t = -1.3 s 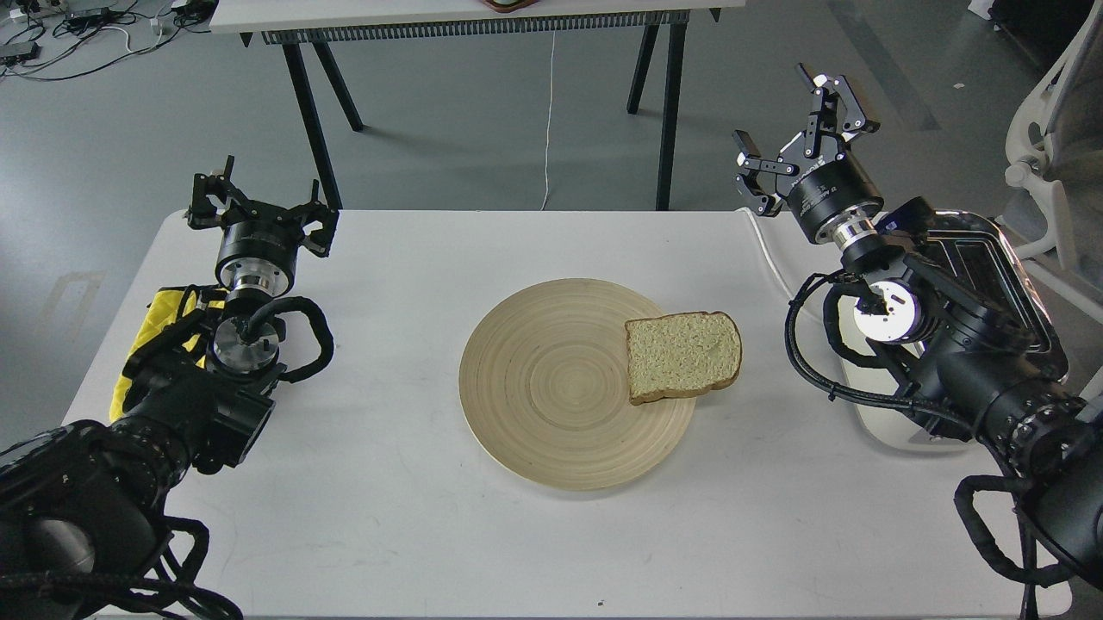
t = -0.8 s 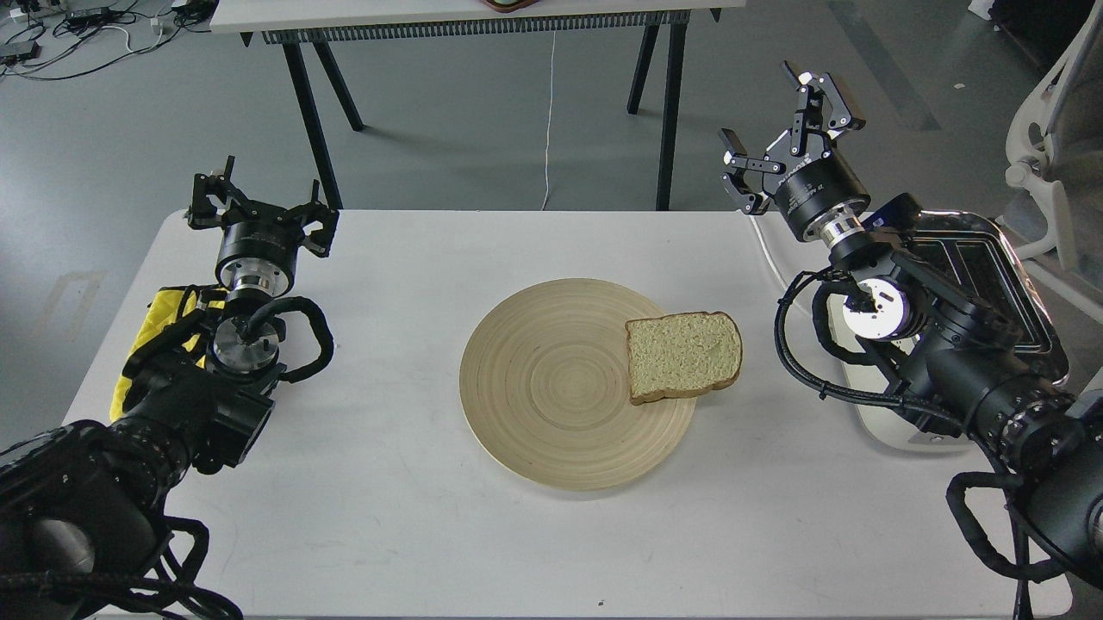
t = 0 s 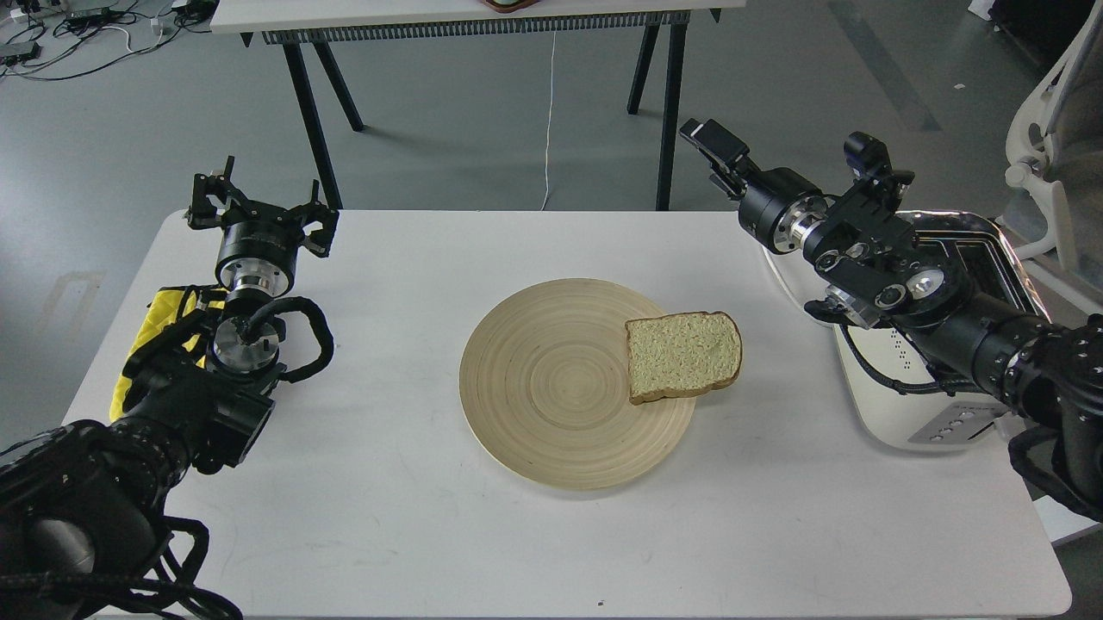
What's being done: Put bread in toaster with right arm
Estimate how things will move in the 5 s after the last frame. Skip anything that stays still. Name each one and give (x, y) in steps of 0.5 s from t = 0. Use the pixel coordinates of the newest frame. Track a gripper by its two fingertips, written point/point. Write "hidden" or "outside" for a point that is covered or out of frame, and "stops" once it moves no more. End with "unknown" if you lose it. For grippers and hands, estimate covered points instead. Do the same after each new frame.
slice of bread: (683, 356) (683, 356) (683, 356) (683, 356) (683, 356) (683, 356) (681, 356) (681, 352) (714, 266) (833, 146) (991, 168)
robot's right gripper: (688, 140)/(717, 181) (701, 206)/(734, 242) (704, 238)/(738, 274) (718, 257)/(755, 291) (705, 282)/(742, 316) (705, 305)/(742, 338) (696, 314)/(730, 343) (715, 323)/(715, 323) (718, 276)/(718, 276) (879, 90)/(879, 90) (1098, 117)/(1098, 117)

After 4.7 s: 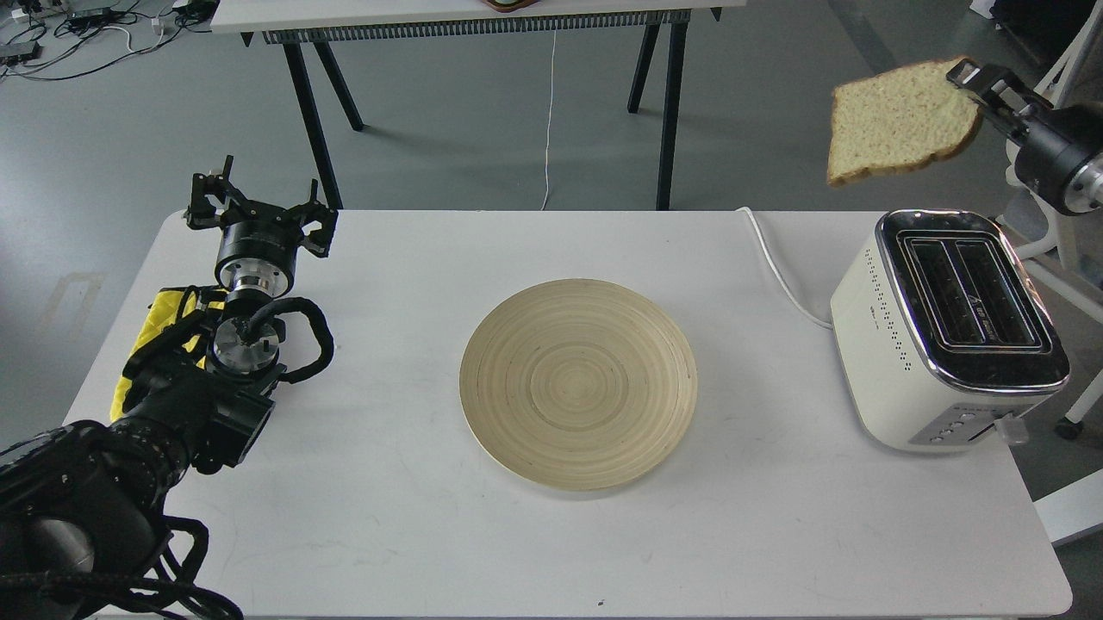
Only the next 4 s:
slice of bread: (901, 121) (1030, 189) (1015, 224) (1009, 251) (1000, 273) (963, 277) (953, 279) stops
robot's right gripper: (961, 75)/(961, 75) (1095, 137)/(1096, 137) (1072, 172)/(1072, 172) (1064, 199)/(1064, 200) (1046, 227)/(1053, 231) (1006, 209)/(1055, 237) (889, 87)/(910, 140) (730, 42)/(693, 118) (732, 84)/(672, 145)

